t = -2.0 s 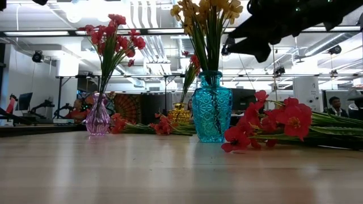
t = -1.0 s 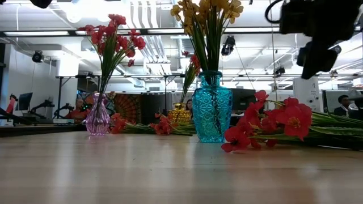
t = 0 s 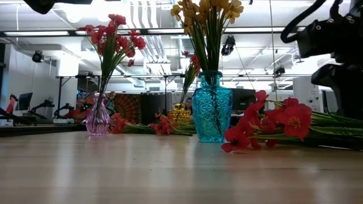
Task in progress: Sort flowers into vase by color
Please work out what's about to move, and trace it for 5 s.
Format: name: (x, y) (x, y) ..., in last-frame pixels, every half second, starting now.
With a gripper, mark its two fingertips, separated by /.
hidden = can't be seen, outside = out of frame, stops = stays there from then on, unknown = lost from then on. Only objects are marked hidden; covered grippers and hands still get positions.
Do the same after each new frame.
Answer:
red flower bunch: (303, 125) (305, 125) (305, 125) (305, 125) (304, 113) (304, 98) (292, 57) hidden hidden (161, 1) (149, 1)
robot's right gripper: outside/(352, 123) outside outside outside outside outside outside outside outside outside outside

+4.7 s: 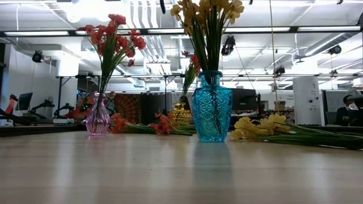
red flower bunch: (161, 1) (142, 1) (110, 2) (91, 11) (92, 19) (97, 23) (102, 27) (102, 27) (102, 28) (101, 27) (99, 27)
robot's left gripper: outside outside outside (96, 35)/(96, 35) (99, 45)/(99, 45) (100, 46)/(100, 46) (102, 48)/(103, 48) (103, 50)/(103, 50) stops

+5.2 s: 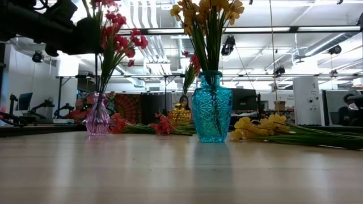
red flower bunch: (98, 27) (96, 28) (93, 57) (89, 54) stops
robot's left gripper: (101, 51)/(102, 50) (101, 51)/(103, 51) (99, 52)/(106, 50) (92, 51)/(104, 48) (88, 48)/(99, 44) (82, 44)/(92, 39) (80, 41)/(89, 35) (79, 37)/(86, 34) (78, 34)/(85, 31) (77, 32)/(84, 30) (77, 35)/(83, 33)
robot's right gripper: outside outside outside outside outside outside outside (231, 31)/(234, 33) (225, 83)/(227, 84) (215, 110)/(216, 112) (211, 110)/(212, 112)

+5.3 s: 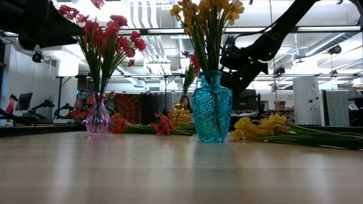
orange-red flower bunch: (187, 126) (187, 126) (187, 126) (187, 126) (189, 126) (200, 121) (209, 88) (218, 47) hidden hidden hidden
robot's left gripper: (77, 40)/(84, 32) (83, 53)/(80, 34) (83, 54)/(78, 34) (83, 58)/(82, 41) (83, 61)/(83, 45) (83, 63)/(83, 49) (83, 65)/(83, 49) (86, 52)/(84, 33) outside outside outside
robot's right gripper: (211, 110)/(212, 112) (212, 111)/(211, 111) (210, 125)/(210, 123) (210, 134)/(210, 132) (214, 135)/(214, 134) (223, 122)/(223, 122) (232, 90)/(232, 90) (235, 56)/(235, 56) (232, 2)/(232, 2) outside outside

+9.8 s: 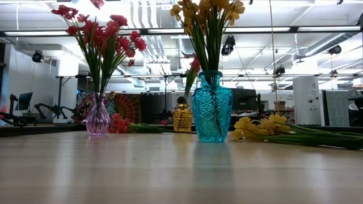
orange-red flower bunch: hidden hidden (210, 23) (204, 32) (196, 41) (191, 45) (188, 47) (185, 50) stops
robot's right gripper: outside outside (201, 11)/(201, 11) (191, 42)/(191, 42) (186, 51)/(186, 51) (180, 54)/(181, 54) (180, 56)/(180, 56) (175, 61)/(175, 61) (175, 65)/(175, 65) stops

